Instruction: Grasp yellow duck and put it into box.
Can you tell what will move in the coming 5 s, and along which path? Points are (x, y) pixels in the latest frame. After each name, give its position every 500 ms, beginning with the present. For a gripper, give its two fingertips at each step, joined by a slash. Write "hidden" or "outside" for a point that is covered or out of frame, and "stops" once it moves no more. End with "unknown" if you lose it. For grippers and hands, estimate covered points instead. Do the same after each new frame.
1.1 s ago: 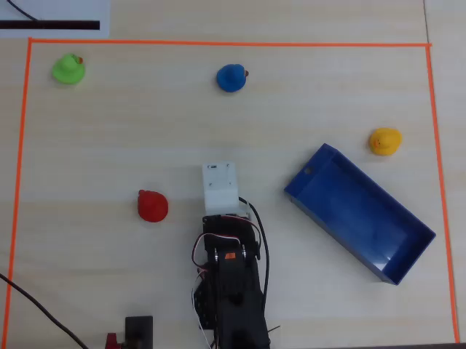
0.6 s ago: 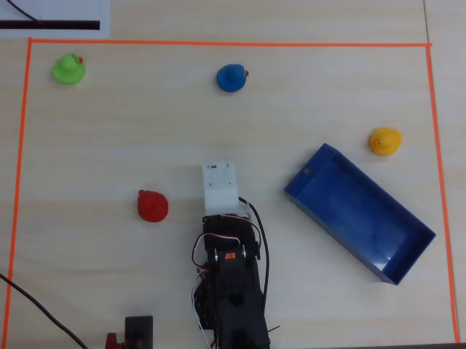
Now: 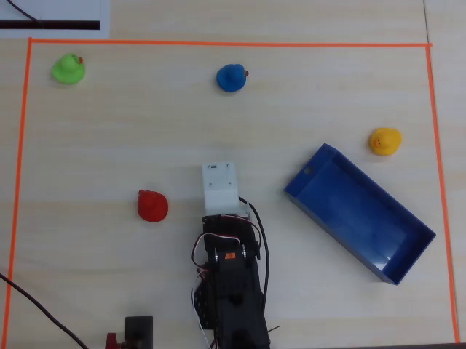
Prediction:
yellow rubber duck: (385, 141) (385, 141) (385, 141) (385, 141) (385, 141) hidden hidden (385, 141) (387, 141) (394, 139) (406, 134)
gripper: (225, 217)/(224, 217) (225, 217)/(224, 217) (226, 217)/(226, 217) (228, 183)/(228, 183) (320, 76)/(315, 72) (424, 114)/(413, 82) (409, 130)/(396, 99) (409, 152)/(396, 122) (393, 157)/(377, 130) (393, 149)/(389, 143) (411, 134)/(409, 129)

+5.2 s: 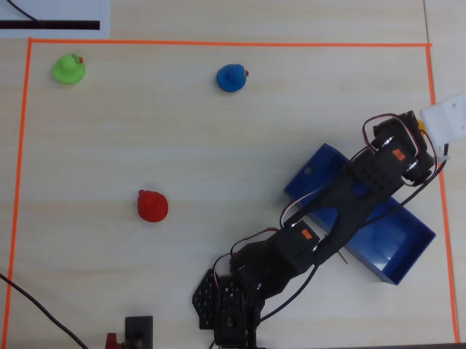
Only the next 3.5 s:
yellow rubber duck: (411, 132) hidden (386, 226) (366, 230) (360, 231) stops
gripper: (405, 139)/(403, 134) (386, 223)/(384, 218) (389, 237)/(387, 228) (394, 235)/(389, 209) (355, 126)/(355, 126) (226, 194)/(226, 194) (225, 217)/(225, 217) (227, 217)/(221, 217)

